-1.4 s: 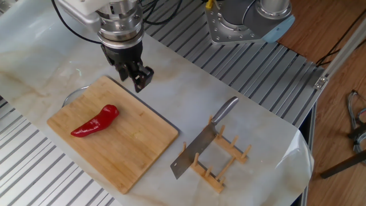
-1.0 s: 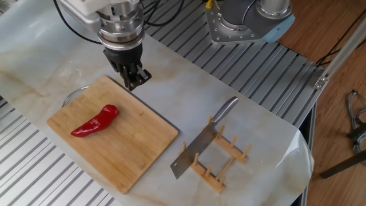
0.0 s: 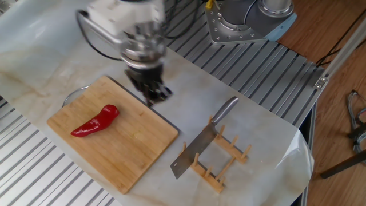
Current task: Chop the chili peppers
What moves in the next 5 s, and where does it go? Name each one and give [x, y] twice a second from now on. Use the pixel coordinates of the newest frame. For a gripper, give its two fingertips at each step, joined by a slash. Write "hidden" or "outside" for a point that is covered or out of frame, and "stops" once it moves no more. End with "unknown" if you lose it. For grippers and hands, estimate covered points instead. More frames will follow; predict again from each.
gripper: [148, 102]/[147, 102] [177, 114]/[177, 113] [196, 116]/[185, 109] [197, 117]/[186, 111] [199, 117]/[188, 111] [199, 117]/[187, 109] [195, 117]/[184, 110] [199, 118]/[189, 111] [205, 122]/[195, 115] [208, 126]/[198, 119] [210, 130]/[200, 123]

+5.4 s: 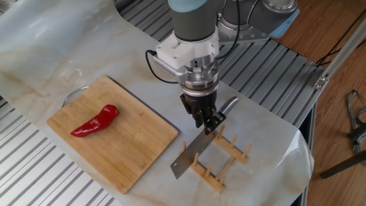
gripper: [210, 132]/[201, 125] [211, 133]/[202, 127] [213, 134]/[205, 128] [213, 134]/[206, 128] [213, 133]/[206, 127] [213, 133]/[206, 127] [212, 132]/[205, 126] [218, 131]/[211, 126] [216, 133]/[209, 128] [213, 134]/[207, 130] [212, 135]/[207, 131]

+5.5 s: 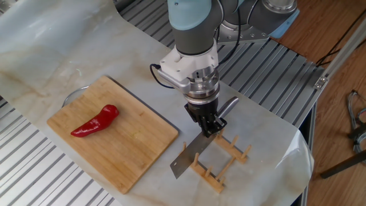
steel cleaver: [202, 141] [202, 141] [202, 141] [201, 140] [202, 137] [199, 127] [195, 116] [188, 106] [165, 101] [148, 98] [145, 95]
gripper: [212, 135]/[207, 132] [211, 135]/[207, 132] [211, 135]/[207, 132] [209, 133]/[208, 133] [210, 131]/[209, 131] [208, 122]/[208, 122] [204, 107]/[203, 106] [192, 94]/[191, 94] [166, 85]/[165, 85] [150, 86]/[149, 86] [144, 87]/[144, 87]

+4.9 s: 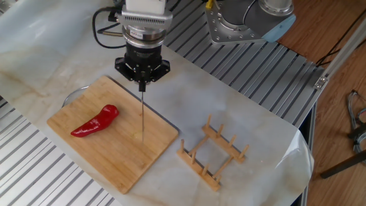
steel cleaver: [142, 96] [154, 92] [146, 96] [137, 101] [130, 104] [128, 101] [114, 105] [100, 109] [100, 108] [97, 107] [93, 106]
gripper: [144, 88]/[143, 88] [155, 81]/[154, 81] [152, 80]/[152, 80] [138, 90]/[137, 90] [129, 95]/[128, 95] [129, 92]/[129, 92] [114, 93]/[113, 94] [99, 99]/[98, 100] [99, 99]/[98, 99] [96, 97]/[96, 97] [94, 96]/[93, 96]

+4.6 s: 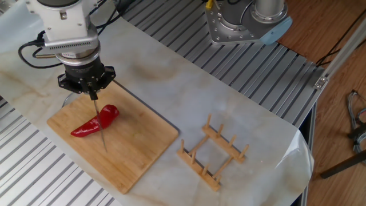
steel cleaver: [96, 106] [92, 106] [92, 105] [90, 105] [86, 108] [84, 109] [85, 109] [91, 105] stops
gripper: [96, 97]/[95, 97] [94, 96]/[93, 96] [95, 95]/[95, 95] [99, 97]/[99, 97] [94, 100]/[93, 100] [93, 105]/[92, 105] [95, 104]/[94, 103] [99, 101]/[99, 101] stops

